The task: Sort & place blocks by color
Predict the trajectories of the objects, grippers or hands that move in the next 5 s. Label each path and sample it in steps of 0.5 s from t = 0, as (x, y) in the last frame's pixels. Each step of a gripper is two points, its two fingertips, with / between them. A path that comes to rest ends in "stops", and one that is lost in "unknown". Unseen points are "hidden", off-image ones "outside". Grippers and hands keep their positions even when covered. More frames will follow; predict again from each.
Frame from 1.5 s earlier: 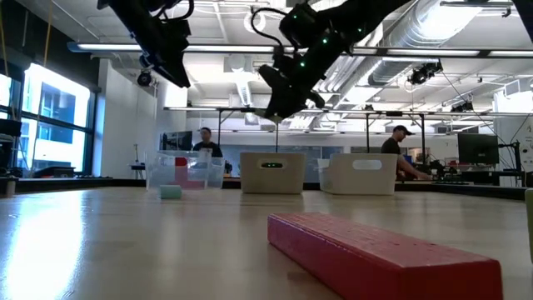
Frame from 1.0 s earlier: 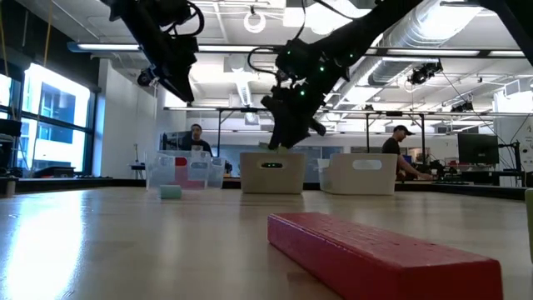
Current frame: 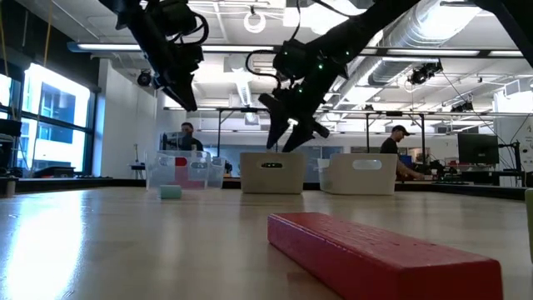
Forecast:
robot's left gripper: (191, 110)/(195, 110) (178, 105)/(180, 103) (158, 94)/(159, 89) (162, 86)/(151, 83) (186, 114)/(169, 115) (182, 157)/(161, 158) (183, 178)/(160, 178) (183, 178)/(160, 179) (186, 189)/(164, 191) (188, 190)/(165, 191) (186, 190)/(169, 191)
robot's right gripper: (268, 149)/(282, 154) (263, 126)/(276, 133) (254, 115)/(269, 126) (265, 74)/(277, 90) (272, 61)/(283, 76) stops

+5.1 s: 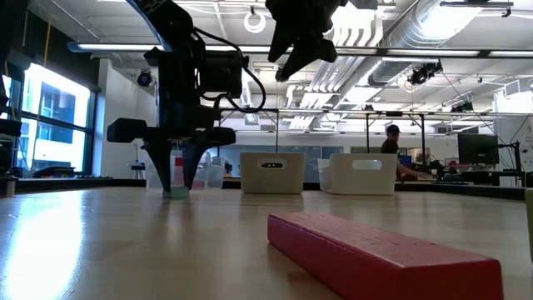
mint green block: (176, 192) (191, 171) (206, 151) (225, 128) (247, 101) (262, 75) (263, 50) (256, 33) (256, 23) (260, 18) (263, 15)
robot's left gripper: (185, 190)/(170, 191) (182, 190)/(172, 190) (195, 169)/(186, 167) (234, 119)/(229, 115) (253, 98)/(251, 93) (262, 76)/(261, 71) (261, 49)/(261, 43) (256, 37)/(255, 30) (254, 27)/(253, 19) (261, 20)/(260, 12) (265, 16)/(264, 8)
robot's right gripper: (272, 63)/(283, 77) (272, 63)/(283, 77) (272, 63)/(283, 77) (266, 63)/(275, 76) (260, 69)/(273, 80) (265, 77)/(281, 85) (268, 72)/(280, 75) (259, 39)/(271, 39) (254, 20)/(268, 19) (254, 19)/(267, 19) (260, 19)/(263, 19)

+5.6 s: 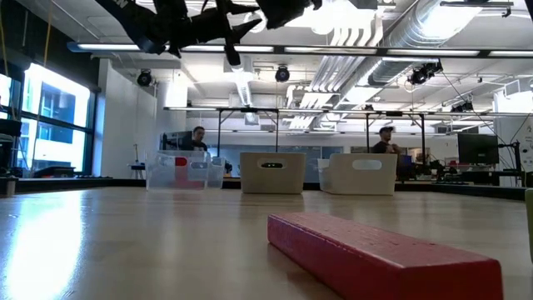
mint green block: (265, 15) (295, 53) (333, 97) (353, 135) (360, 162) hidden hidden hidden hidden hidden hidden
robot's left gripper: (262, 18)/(261, 8) (261, 20)/(261, 11) (264, 33)/(264, 25) (266, 41)/(266, 33) (266, 41)/(267, 33) (269, 51)/(270, 37) (267, 53)/(268, 39) (232, 64)/(237, 53) (181, 76)/(182, 65) (112, 54)/(101, 38) (46, 22)/outside
robot's right gripper: (268, 28)/(271, 27) (292, 59)/(295, 57) (328, 100)/(331, 100) (346, 139)/(349, 139) (353, 164)/(356, 164) (348, 164)/(356, 166) (345, 147)/(354, 150) (336, 128)/(343, 132) (331, 117)/(339, 122) (326, 111)/(337, 117) (324, 106)/(337, 111)

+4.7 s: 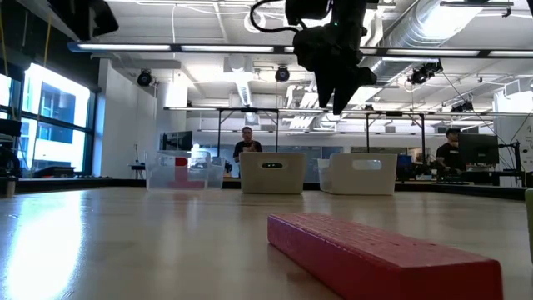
red wooden block: hidden hidden hidden hidden hidden hidden hidden hidden hidden (80, 130) (170, 118)
robot's left gripper: (87, 40)/(70, 19) (13, 18)/outside outside outside outside outside outside outside outside (71, 151)/(56, 147) (165, 137)/(165, 135)
robot's right gripper: (324, 108)/(336, 114) (324, 103)/(337, 109) (312, 97)/(326, 104) (307, 95)/(321, 103) (308, 94)/(322, 102) (308, 93)/(322, 101) (307, 94)/(321, 102) (307, 94)/(321, 102) (308, 94)/(322, 102) (307, 95)/(321, 102) (299, 98)/(311, 105)

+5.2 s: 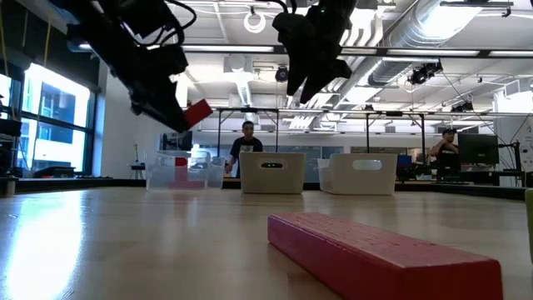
red wooden block: (195, 114) (197, 106) (193, 137) (195, 155) (197, 174) (198, 182) stops
robot's left gripper: (184, 131)/(187, 129) (190, 119)/(194, 118) (182, 147)/(187, 147) (181, 156)/(188, 156) (182, 153)/(192, 153) (196, 114)/(202, 111) (187, 94)/(190, 87) (177, 89)/(176, 79) (174, 84)/(172, 72) stops
robot's right gripper: (291, 97)/(303, 104) (283, 99)/(293, 104) (285, 103)/(294, 107) (287, 102)/(296, 109) (299, 99)/(310, 109) (303, 76)/(320, 93) (338, 42)/(378, 67) (419, 66)/(478, 89) (496, 141)/outside outside outside

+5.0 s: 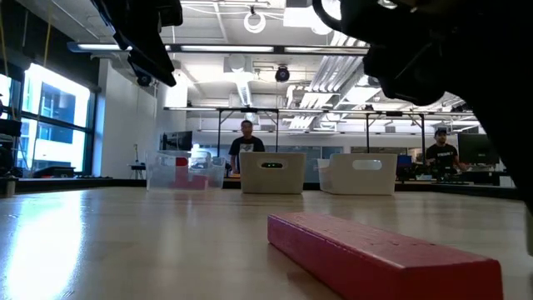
yellow wooden block: (531, 223) (386, 162) (291, 126) (276, 128) (272, 128) hidden hidden hidden hidden hidden hidden
robot's left gripper: (174, 84)/(172, 72) (177, 83)/(175, 71) (177, 83)/(176, 70) (176, 85)/(179, 71) (176, 86)/(180, 73) (177, 86)/(181, 74) (177, 86)/(181, 74) (159, 97)/(159, 90) (143, 100)/(138, 94) stops
robot's right gripper: outside (334, 128)/(351, 136) (280, 121)/(288, 126) (269, 122)/(273, 126) (268, 133)/(272, 134) (279, 159)/(282, 160) (279, 151)/(288, 153) (269, 111)/(282, 120) (254, 84)/(278, 99) (266, 49)/(305, 71) (283, 20)/(349, 52)

